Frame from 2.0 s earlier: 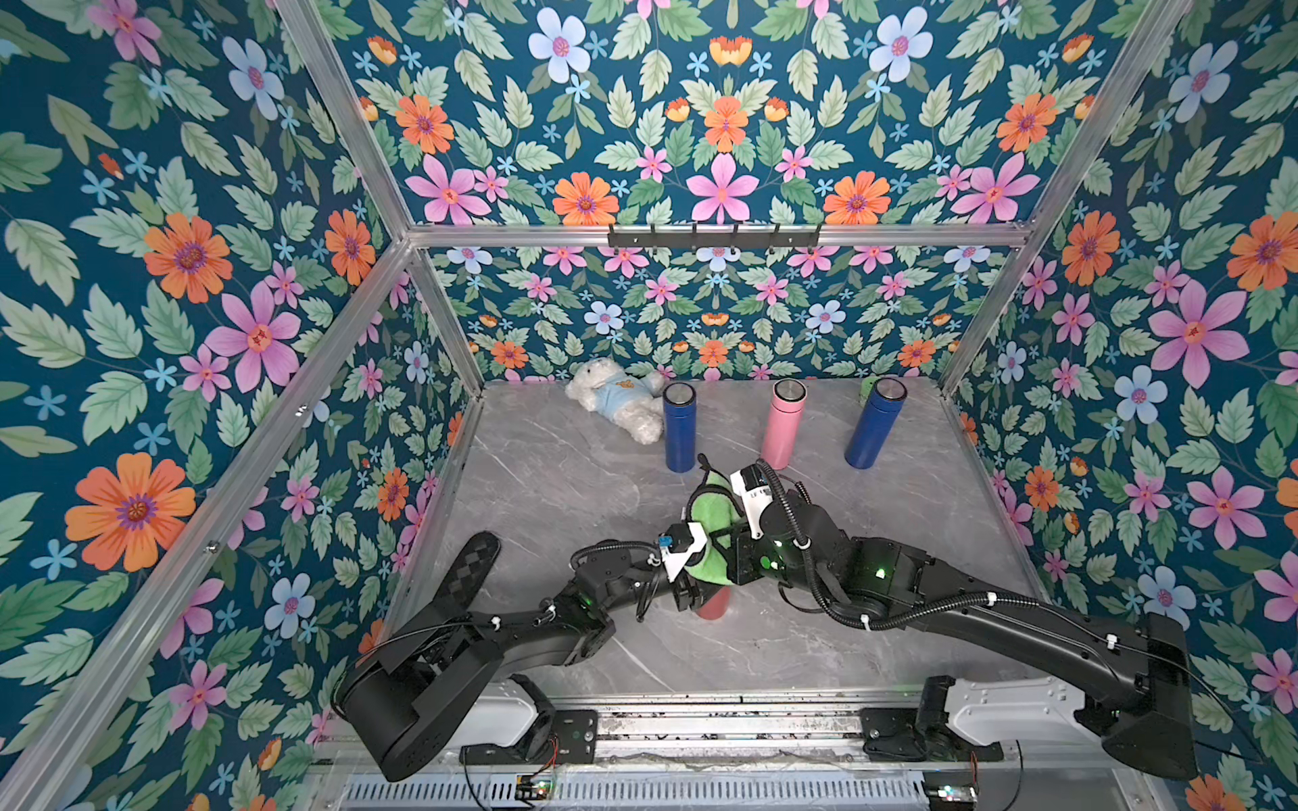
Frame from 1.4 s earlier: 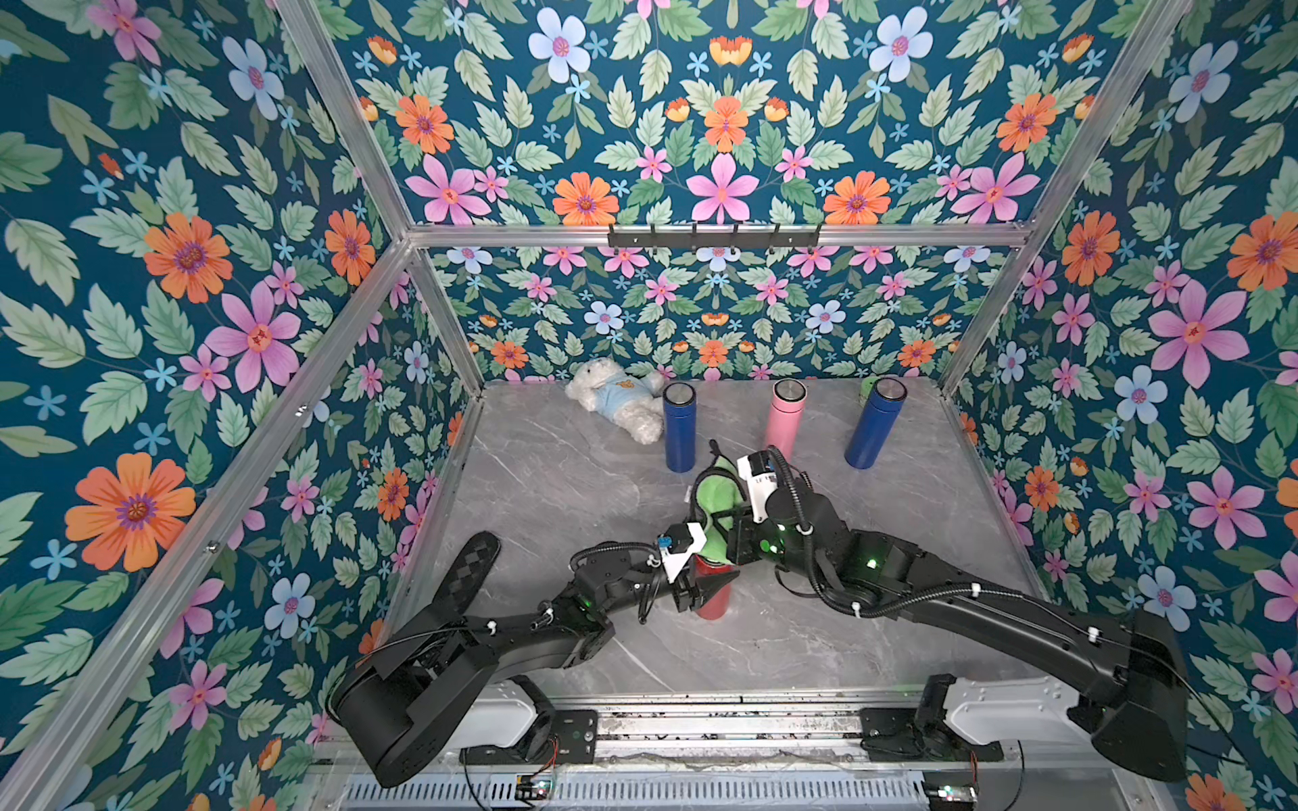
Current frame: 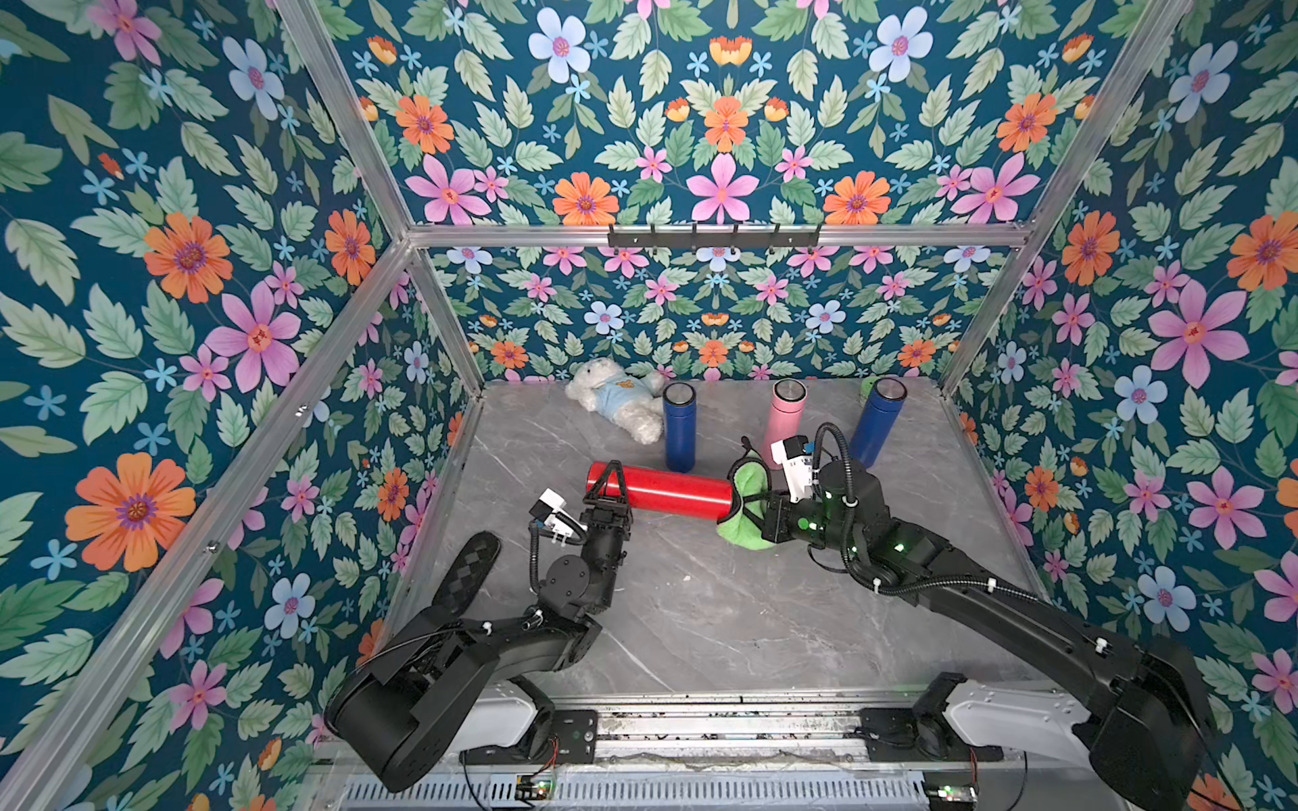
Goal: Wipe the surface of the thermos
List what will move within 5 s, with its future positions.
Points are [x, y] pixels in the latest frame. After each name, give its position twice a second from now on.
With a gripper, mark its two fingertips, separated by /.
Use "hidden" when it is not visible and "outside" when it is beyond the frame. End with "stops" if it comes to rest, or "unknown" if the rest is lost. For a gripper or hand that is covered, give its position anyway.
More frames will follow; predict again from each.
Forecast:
red thermos: [661, 491] [661, 489] [667, 492] [662, 498] [660, 495] [649, 489] [650, 492] [653, 498] [652, 493] [645, 488] [630, 474]
robot's left gripper: [621, 476]/[618, 462] [619, 475]/[617, 461] [627, 470]/[622, 459] [619, 476]/[614, 466] [622, 473]/[621, 461] [605, 469]/[611, 459] [615, 473]/[629, 467] [615, 469]/[631, 466] [604, 461]/[619, 459] [598, 463]/[612, 459] [593, 457]/[609, 454]
robot's right gripper: [736, 503]/[740, 503] [731, 501]/[735, 501] [730, 507]/[735, 507] [740, 508]/[744, 507] [733, 515]/[737, 515] [715, 504]/[718, 505] [720, 494]/[723, 495] [731, 503]/[734, 504] [750, 524]/[753, 525] [711, 503]/[713, 504] [714, 491]/[716, 493]

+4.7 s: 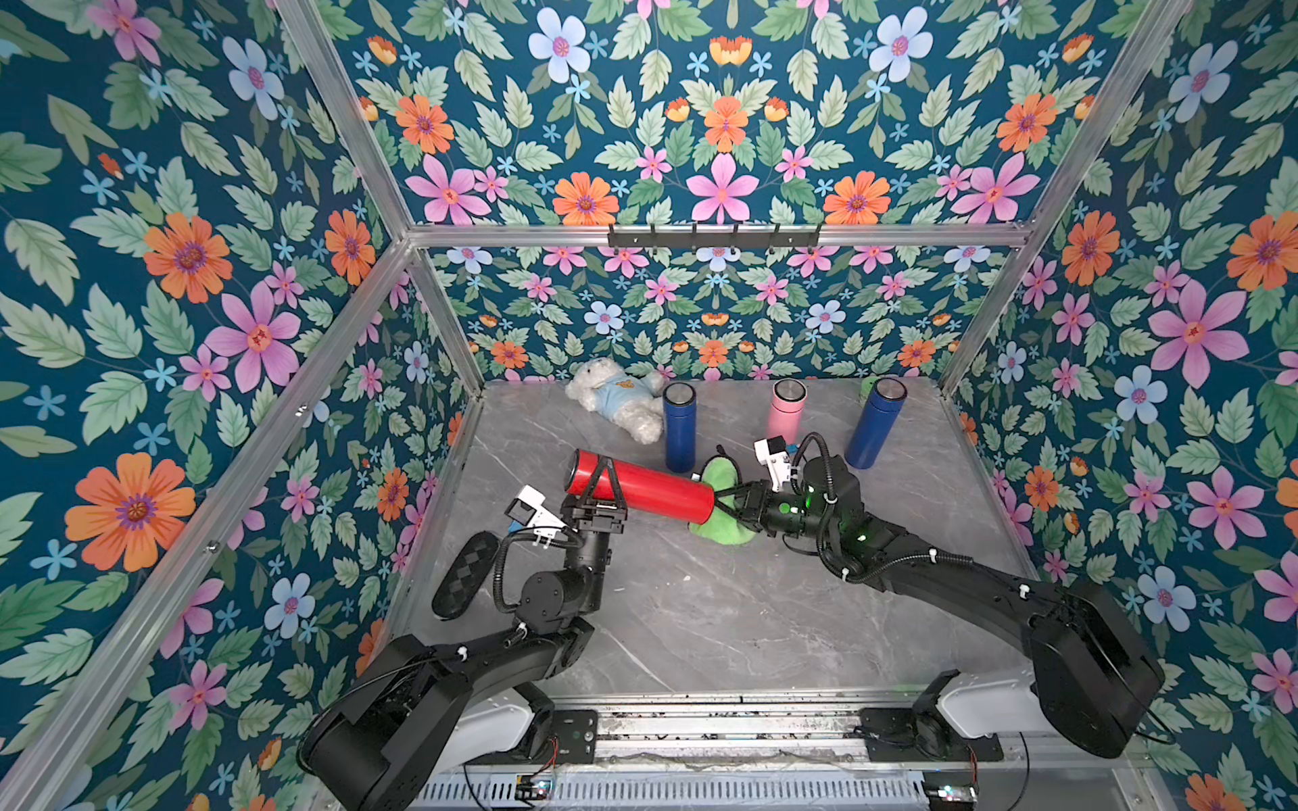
red thermos: [641, 487] [624, 466] [596, 440] [585, 425] [588, 427] stops
green cloth: [722, 501] [750, 507] [789, 525] [804, 530] [799, 526] [797, 525] [797, 524] [798, 524] [803, 537] stops
robot's left gripper: [594, 463]/[608, 459] [593, 450]/[618, 450] [559, 402]/[600, 403] [549, 388]/[582, 387] [563, 391]/[594, 392] [566, 398]/[597, 401] [566, 403]/[601, 406] [555, 402]/[604, 407] [611, 326]/[665, 340] [668, 335]/[714, 348] [666, 374]/[710, 386]
robot's right gripper: [710, 496]/[712, 498] [726, 484]/[728, 486] [799, 530]/[803, 531] [799, 528]/[803, 529] [792, 522]/[796, 523] [790, 522]/[795, 523] [790, 520]/[794, 521] [793, 521]/[797, 522] [796, 535]/[801, 536] stops

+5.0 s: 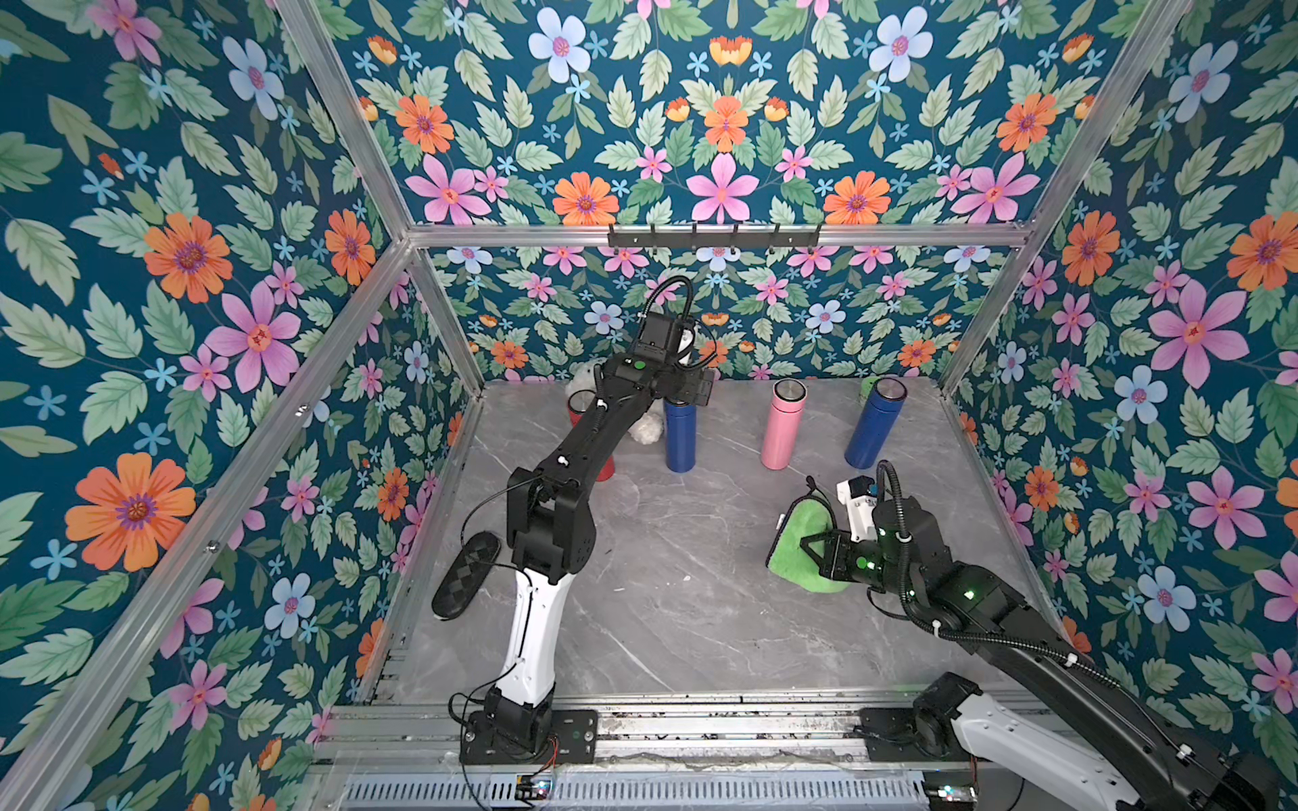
blue thermos: [679, 428] [679, 428] [679, 428] [679, 428] [679, 428] [678, 431] [688, 458] [693, 505] [698, 531] [695, 536] [691, 541]
green cloth: [807, 545] [808, 547] [810, 547] [811, 547] [811, 547] [813, 547] [809, 541] [766, 511] [740, 497] [736, 504] [731, 511]
robot's left gripper: [666, 374]/[710, 386] [670, 383]/[712, 395] [666, 383]/[711, 396] [666, 386]/[710, 399] [668, 395]/[707, 407] [670, 400]/[699, 409] [682, 425]/[707, 442] [698, 485]/[715, 515] [709, 503]/[722, 535] stops
robot's right gripper: [801, 543]/[805, 544] [803, 544]/[807, 544] [804, 544]/[808, 545] [806, 543]/[811, 544] [807, 543]/[811, 544] [807, 543]/[812, 544] [806, 538]/[810, 538] [760, 504]/[763, 504] [727, 493]/[730, 493] [714, 516]/[717, 517] [709, 548]/[711, 549]

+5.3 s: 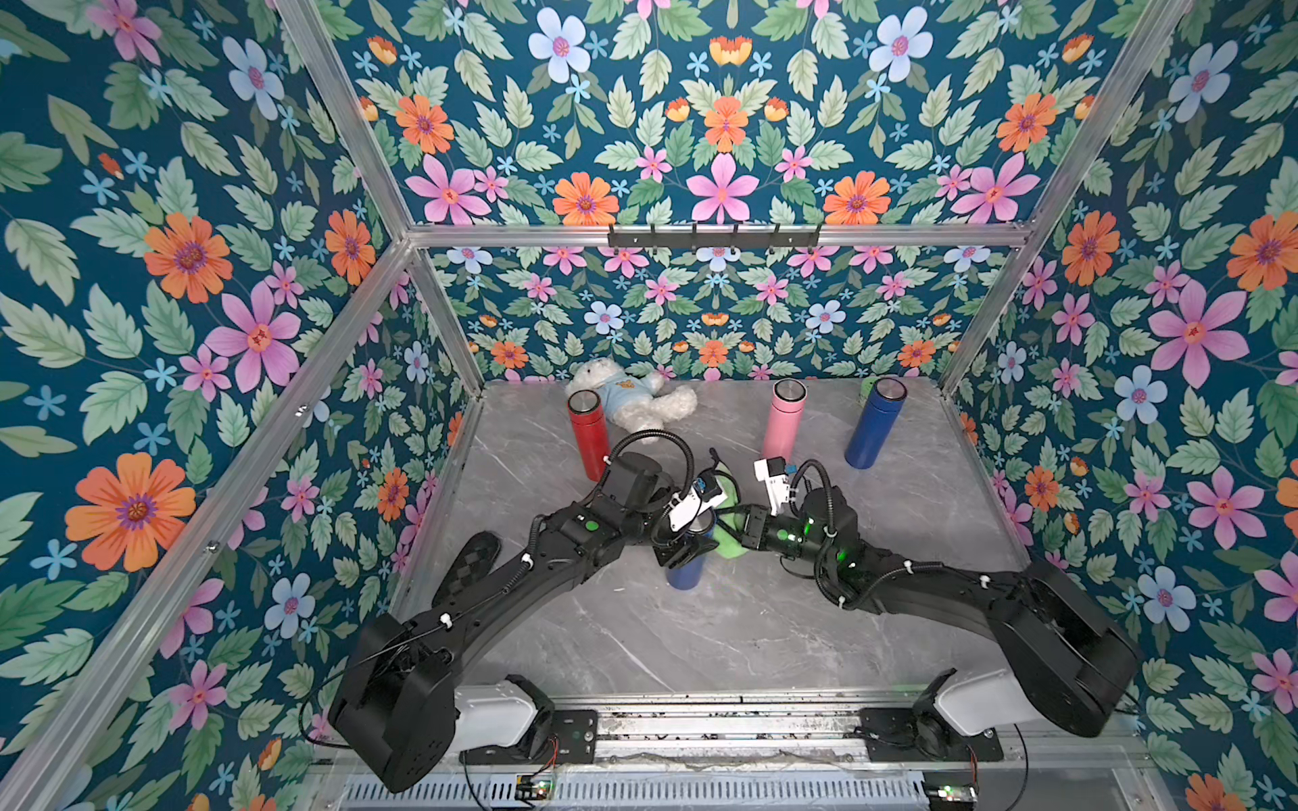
blue thermos: [689, 543] [696, 545] [696, 541] [696, 530] [694, 527] [695, 525] [698, 517] [712, 515] stops
green cloth: [728, 515] [732, 529] [732, 531] [728, 552] [722, 540] [720, 549] [726, 539] [755, 547] [738, 533] [718, 532] [716, 535]
robot's left gripper: [704, 513]/[718, 546] [701, 509]/[721, 539] [692, 503]/[722, 526] [683, 489]/[718, 501] [679, 486]/[714, 495] [676, 486]/[711, 492] [684, 476]/[718, 481] [704, 470]/[737, 481] stops
robot's right gripper: [711, 514]/[713, 515] [715, 529]/[718, 530] [717, 531]/[720, 532] [715, 549]/[718, 550] [710, 539]/[712, 540] [709, 544]/[711, 545] [719, 537]/[722, 537] [756, 559]/[761, 556] [722, 543]/[725, 538] [707, 531]/[709, 527] [707, 530]/[708, 526]

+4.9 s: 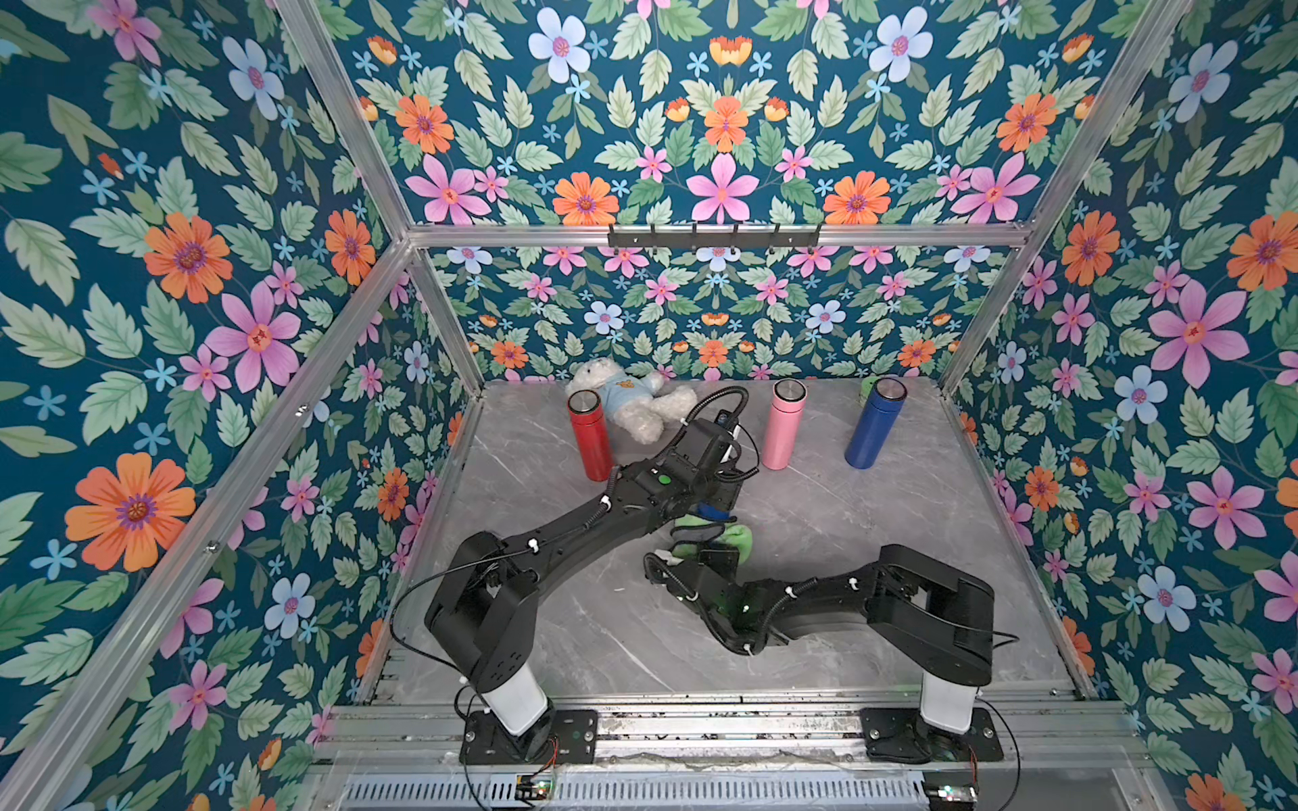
blue thermos: [716, 507] [718, 499] [719, 498] [720, 497] [711, 498] [701, 501] [691, 503] [689, 515] [707, 549] [715, 561] [719, 562]
green cloth: [716, 537] [718, 517] [712, 511] [706, 506] [720, 522] [737, 543] [754, 563] [781, 553] [776, 550] [769, 541] [763, 551]
robot's left gripper: [707, 473]/[738, 487] [709, 470]/[740, 485] [708, 474]/[739, 489] [709, 471]/[740, 486] [707, 472]/[739, 487] [710, 470]/[741, 486] [681, 478]/[710, 496] [687, 495]/[708, 523] [713, 532]/[716, 572] [738, 548]/[730, 589] [741, 546]/[730, 586]
robot's right gripper: [711, 540]/[712, 536] [704, 497]/[704, 493] [712, 533]/[712, 529] [693, 481]/[693, 477] [696, 510]/[696, 506] [711, 537]/[714, 533] [749, 580]/[753, 576] [788, 563]/[794, 560] [776, 547]/[781, 545] [758, 538]/[762, 538] [742, 547]/[746, 547]

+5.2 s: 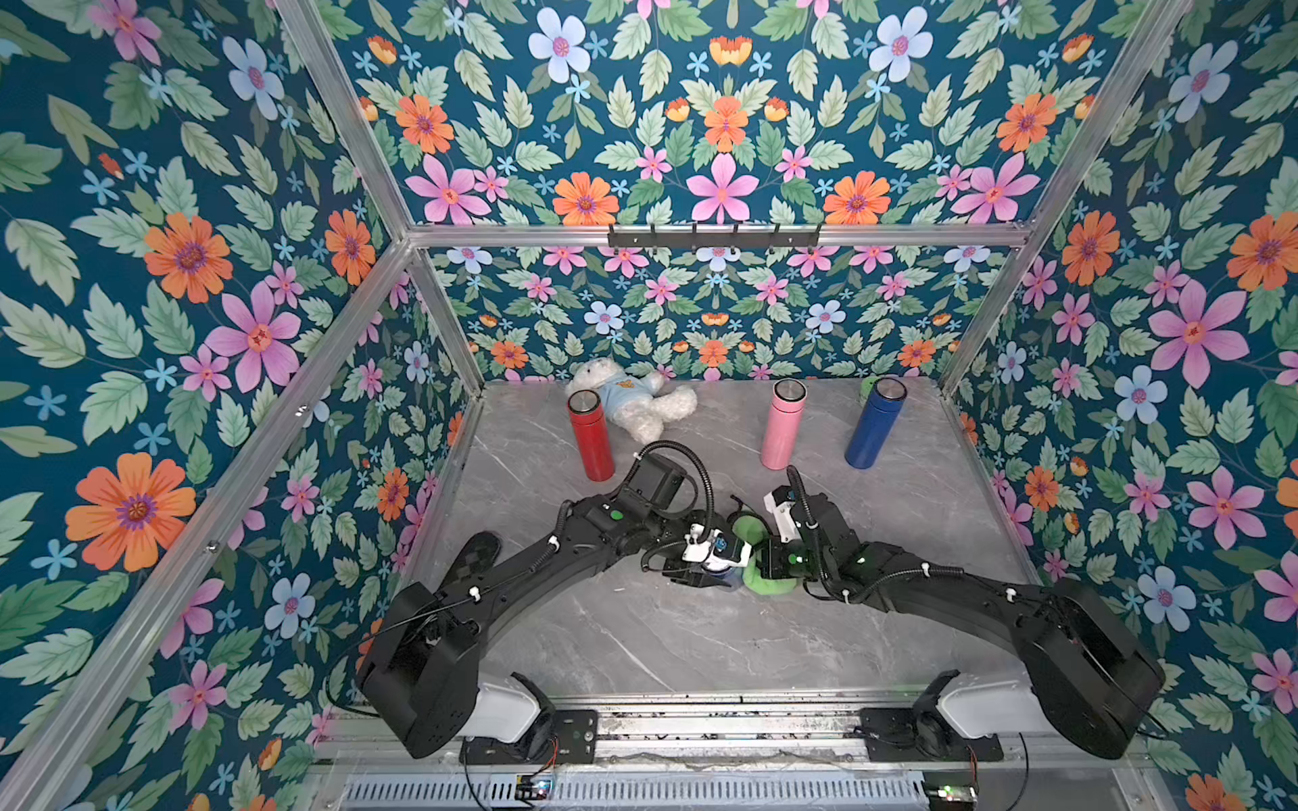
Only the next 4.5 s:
green cloth: [760, 556] [746, 521] [742, 539] [720, 513] [724, 533] [726, 529] [729, 526] [734, 526] [742, 533] [755, 554]
robot's right gripper: [746, 556]/[750, 556] [737, 524]/[740, 524] [731, 545]/[734, 545] [713, 523]/[716, 522] [714, 555]/[717, 555] [719, 545]/[722, 545] [725, 521]/[728, 521] [725, 555]/[728, 556] [726, 536]/[729, 536] [740, 564]/[743, 565]

